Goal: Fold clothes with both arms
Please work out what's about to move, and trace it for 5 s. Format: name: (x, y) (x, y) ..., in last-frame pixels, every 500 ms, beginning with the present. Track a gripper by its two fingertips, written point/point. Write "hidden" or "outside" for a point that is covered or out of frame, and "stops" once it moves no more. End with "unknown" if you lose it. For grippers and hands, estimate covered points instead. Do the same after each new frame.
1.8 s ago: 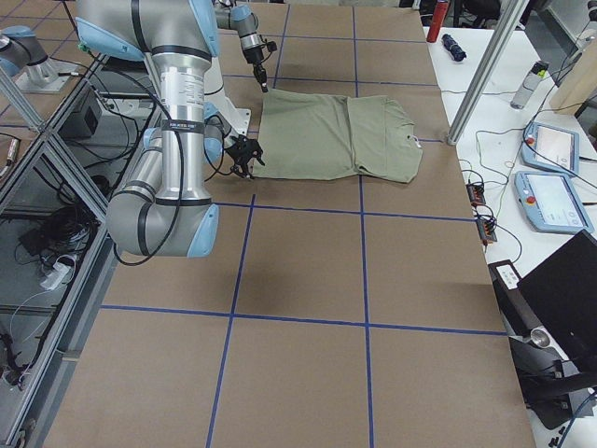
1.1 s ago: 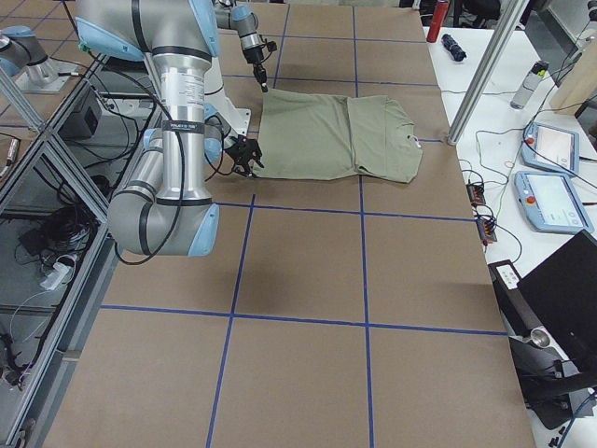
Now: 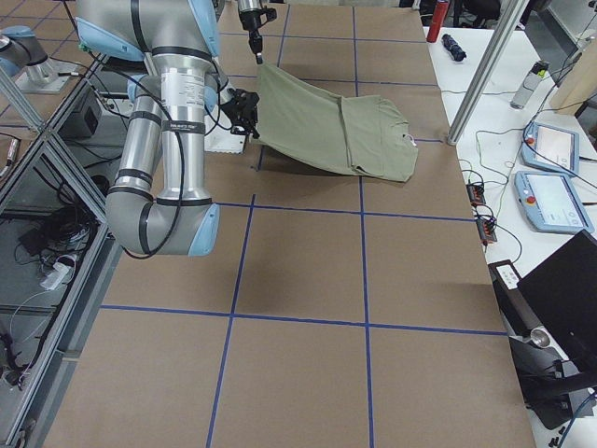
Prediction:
olive green shirt: (330, 129) (336, 129) (342, 130) (348, 133) (353, 135) (356, 137) stops
robot's left gripper: (260, 65)/(261, 65) (271, 42)/(271, 42) (304, 48)/(304, 48) (336, 53)/(336, 53) (354, 66)/(354, 67) (369, 84)/(369, 84) (378, 84)/(378, 85) (380, 86)/(380, 88) (373, 78)/(371, 88) (345, 79)/(344, 84) (329, 91)/(330, 94)
robot's right gripper: (258, 138)/(257, 138) (269, 114)/(268, 114) (304, 116)/(304, 116) (329, 121)/(329, 122) (364, 136)/(364, 137) (388, 153)/(388, 153) (394, 160)/(394, 160) (394, 164)/(393, 166) (393, 151)/(389, 164) (388, 144)/(383, 161) (388, 144)/(383, 160)

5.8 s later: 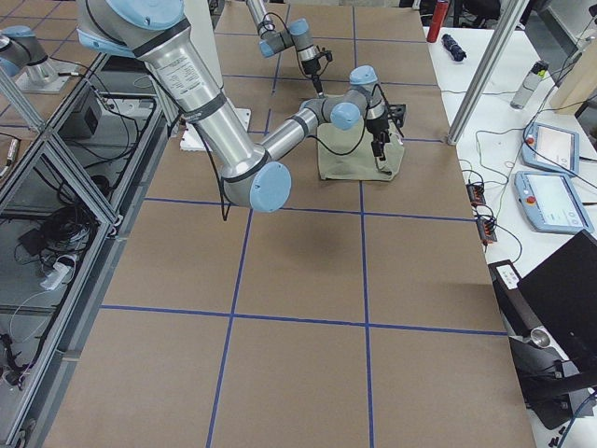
olive green shirt: (360, 138) (360, 138) (356, 130) (367, 117) (381, 104) stops
robot's left gripper: (321, 97)/(322, 101) (322, 99)/(323, 99) (340, 84)/(340, 84) (380, 65)/(380, 65) (407, 68)/(407, 68) (409, 54)/(407, 63) (400, 46)/(397, 56) stops
robot's right gripper: (387, 144)/(383, 160) (387, 143)/(383, 160) (387, 144)/(383, 160) (386, 143)/(382, 159) (382, 138)/(378, 154) (376, 126)/(370, 142) (372, 113)/(362, 126) (361, 122)/(354, 131) (355, 127)/(348, 135) (353, 131)/(348, 136) (350, 132)/(350, 132)

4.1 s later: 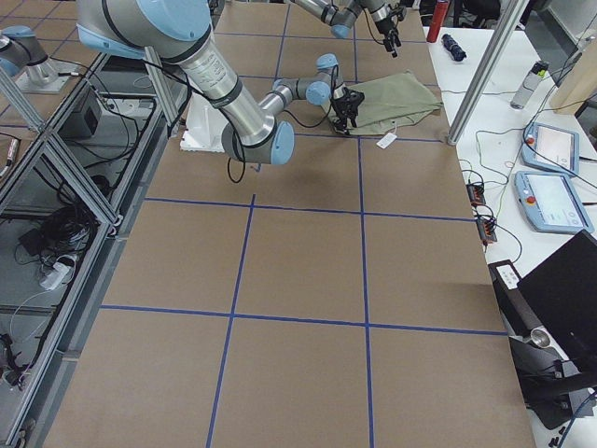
olive green shirt: (382, 104) (382, 104) (381, 104) (364, 113) (348, 122) (336, 128) stops
robot's right gripper: (354, 128)/(348, 135) (352, 131)/(348, 136) (350, 132)/(350, 133) (331, 135)/(331, 135) (291, 136)/(291, 137) (285, 135)/(283, 139) (300, 125)/(298, 138) (319, 128)/(319, 140) (324, 134)/(326, 142) (324, 137)/(326, 142) (324, 139)/(326, 143)

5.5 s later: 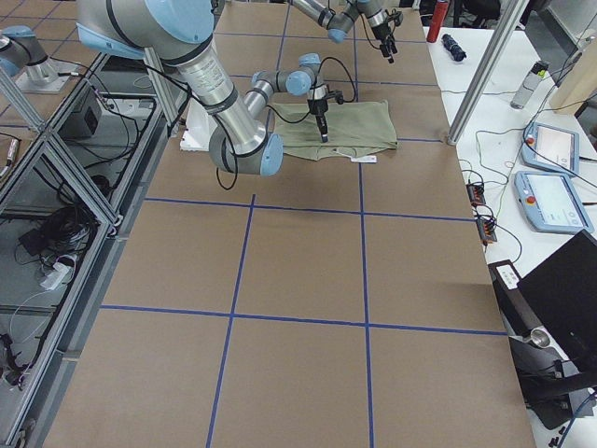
robot's left gripper: (395, 55)/(391, 64) (395, 55)/(391, 64) (395, 55)/(391, 64) (393, 56)/(390, 65) (393, 56)/(389, 65) (392, 58)/(388, 67) (391, 58)/(387, 67) (390, 57)/(386, 66) (365, 62)/(362, 66) (325, 67)/(324, 68) (294, 87)/(299, 86)
robot's right gripper: (325, 140)/(325, 142) (324, 142)/(324, 142) (323, 154)/(323, 155) (323, 142)/(326, 149) (306, 131)/(306, 142) (295, 143)/(295, 152) (293, 155)/(293, 164) (297, 147)/(299, 157) (300, 126)/(301, 142) (303, 130)/(297, 150) (304, 131)/(295, 151)

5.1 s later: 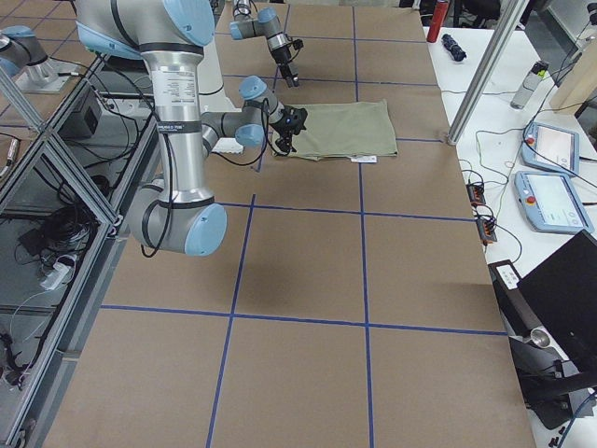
robot's left gripper: (291, 89)/(297, 89) (277, 102)/(284, 103) (275, 104)/(281, 105) (274, 106)/(281, 107) (275, 108)/(280, 109) stops
robot's right gripper: (304, 131)/(295, 151) (304, 131)/(295, 152) (303, 132)/(294, 152) (303, 131)/(294, 152) (302, 131)/(293, 152) (300, 132)/(291, 151) (287, 132)/(276, 145) (279, 137)/(268, 149) (280, 139)/(269, 151) (283, 143)/(272, 154) (285, 141)/(274, 152)

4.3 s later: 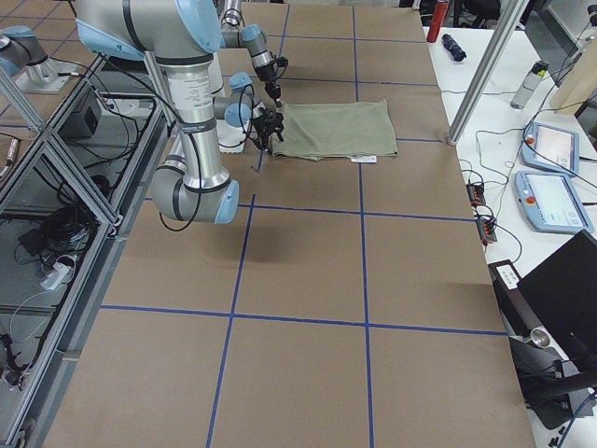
olive green shirt: (335, 131) (336, 130) (336, 130) (333, 128) (326, 125) (320, 123) (316, 125) (313, 127) (315, 127) stops
robot's left gripper: (280, 108)/(280, 108) (280, 108)/(280, 108) (280, 108)/(280, 108) (279, 108)/(280, 108) (278, 99)/(278, 99) (266, 62)/(267, 62) (275, 72)/(275, 72) (304, 85)/(304, 85) (322, 95)/(322, 96) (330, 95)/(331, 95) (332, 94)/(333, 96)
robot's right gripper: (282, 142)/(271, 153) (283, 142)/(273, 153) (284, 142)/(276, 150) (282, 145)/(281, 146) (284, 135)/(283, 136) (269, 109)/(267, 110) (282, 110)/(281, 111) (311, 121)/(310, 122) (328, 127)/(327, 128) (340, 130)/(339, 131) (343, 133)/(342, 135)

